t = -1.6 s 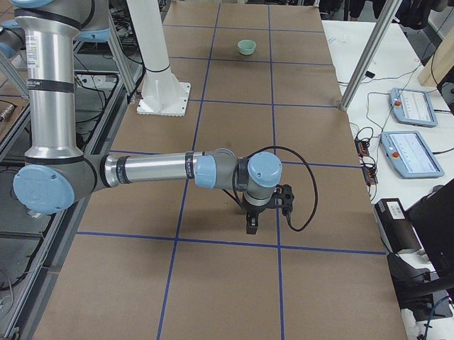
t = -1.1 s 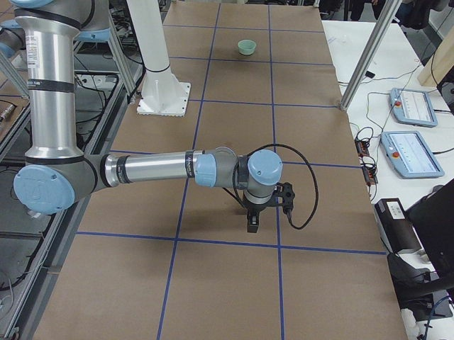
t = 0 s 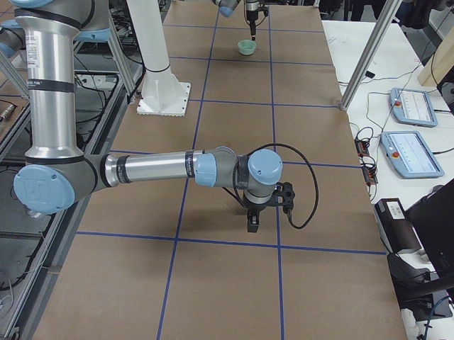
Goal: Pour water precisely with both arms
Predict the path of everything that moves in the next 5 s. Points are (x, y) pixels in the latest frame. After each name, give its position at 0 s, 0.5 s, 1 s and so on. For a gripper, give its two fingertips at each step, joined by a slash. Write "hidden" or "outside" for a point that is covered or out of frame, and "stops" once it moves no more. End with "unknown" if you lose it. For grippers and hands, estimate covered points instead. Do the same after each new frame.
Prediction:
pale green bowl: (247, 47) (247, 47) (247, 47) (248, 43) (249, 37) (260, 38) (262, 55) (258, 75) (256, 86) (254, 96) (254, 98)
robot's left gripper: (252, 37)/(253, 42) (248, 39)/(249, 45) (245, 43)/(246, 48) (244, 47)/(244, 48) (246, 38)/(246, 38) (257, 34)/(257, 34) (257, 54)/(257, 54) (253, 83)/(253, 83) (250, 93)/(250, 93) (249, 94)/(251, 96) (258, 73)/(265, 79)
robot's right gripper: (251, 202)/(251, 227) (251, 203)/(250, 228) (251, 203)/(250, 228) (251, 202)/(251, 227) (251, 200)/(251, 225) (251, 200)/(251, 225) (253, 200)/(253, 225) (253, 201)/(253, 226) (253, 201)/(253, 226) (254, 200)/(254, 225) (259, 192)/(260, 216)

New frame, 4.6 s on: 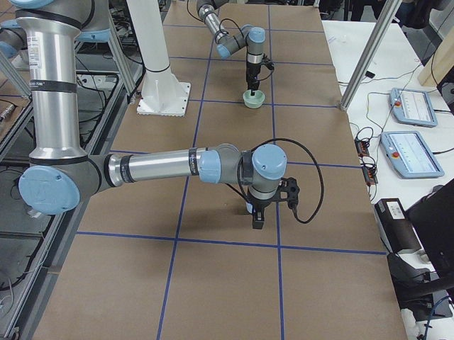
robot's left gripper: (249, 93)/(252, 96) (261, 67)/(268, 72) (263, 54)/(270, 59) (261, 52)/(268, 57) (261, 52)/(268, 58) stops
robot's right gripper: (255, 199)/(255, 224) (255, 191)/(256, 215) (239, 195)/(237, 218) (236, 196)/(227, 215) (234, 191)/(226, 208) (237, 188)/(230, 205) (242, 190)/(235, 206) (245, 192)/(238, 208) (247, 193)/(242, 209) (248, 195)/(243, 210) (252, 197)/(247, 213)

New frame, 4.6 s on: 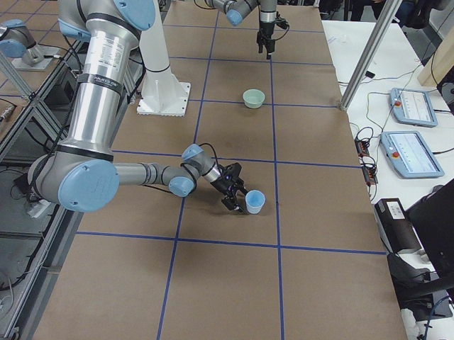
light blue cup: (255, 202) (255, 202) (255, 202) (256, 202) (259, 198) (271, 180) (283, 163) (285, 136) (277, 101) (267, 89) (255, 94)
robot's left gripper: (260, 55)/(267, 61) (260, 55)/(267, 61) (260, 55)/(267, 61) (260, 55)/(267, 61) (260, 55)/(267, 61) (260, 55)/(267, 61) (261, 52)/(268, 58) (265, 48)/(270, 54) (266, 41)/(268, 48) (267, 38)/(268, 45) (267, 38)/(268, 45)
robot's right gripper: (248, 196)/(243, 211) (254, 197)/(249, 213) (256, 197)/(251, 212) (259, 199)/(254, 214) (262, 199)/(257, 213) (270, 197)/(267, 209) (284, 172)/(285, 184) (292, 123)/(299, 133) (277, 93)/(286, 100) (262, 85)/(271, 92) (251, 93)/(260, 98)

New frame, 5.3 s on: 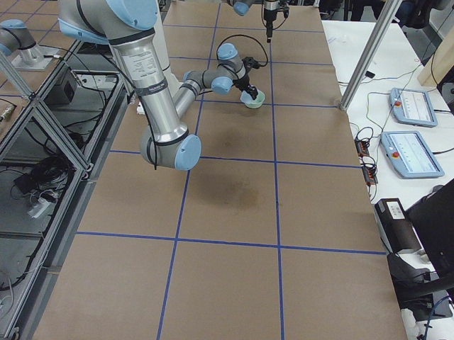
light blue cup: (248, 96) (245, 97) (242, 97) (241, 96) (241, 95) (240, 94) (241, 92) (248, 94) (262, 99) (275, 105) (278, 140)
robot's right gripper: (246, 94)/(255, 99) (242, 95)/(251, 100) (240, 97)/(249, 102) (238, 96)/(247, 100) (237, 97)/(247, 100) (236, 96)/(247, 99) (237, 95)/(247, 98) (240, 93)/(250, 97) (252, 90)/(261, 95) (275, 105)/(280, 113) (288, 129)/(289, 137)

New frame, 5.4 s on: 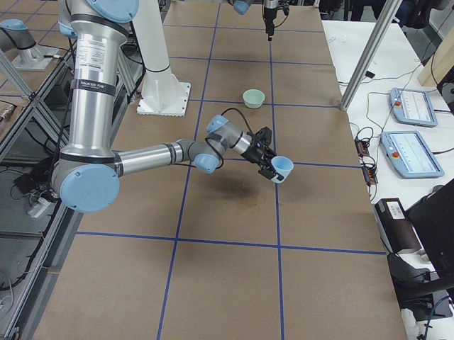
light blue cup: (281, 169) (276, 186) (270, 202) (266, 209) (262, 208) (258, 209) (254, 211) (251, 213) (250, 214) stops
robot's right gripper: (284, 167)/(284, 178) (278, 204)/(277, 217) (273, 207)/(273, 221) (270, 207)/(269, 221) (267, 204)/(266, 219) (261, 206)/(261, 220) (257, 209)/(257, 223) (255, 210)/(254, 224) (254, 210)/(254, 224) (253, 209)/(252, 227) (251, 210)/(251, 228)

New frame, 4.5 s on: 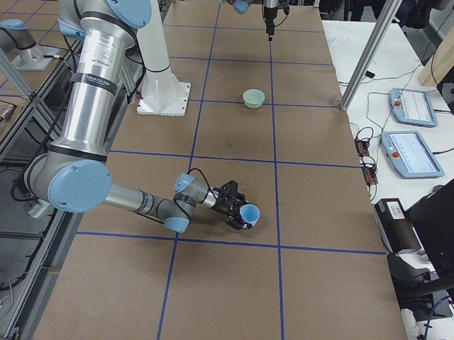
robot's left gripper: (267, 35)/(269, 42) (267, 35)/(269, 42) (267, 35)/(269, 42) (267, 35)/(269, 42) (267, 35)/(269, 42) (267, 35)/(269, 42) (267, 35)/(269, 42) (268, 35)/(270, 42) (264, 47)/(267, 53) (257, 60)/(260, 67) (253, 75)/(256, 82)
robot's right gripper: (253, 209)/(252, 227) (252, 209)/(251, 228) (247, 212)/(246, 231) (247, 210)/(246, 230) (246, 206)/(246, 226) (241, 207)/(241, 227) (235, 209)/(235, 230) (235, 200)/(235, 221) (243, 193)/(243, 216) (262, 188)/(261, 211) (264, 195)/(266, 219)

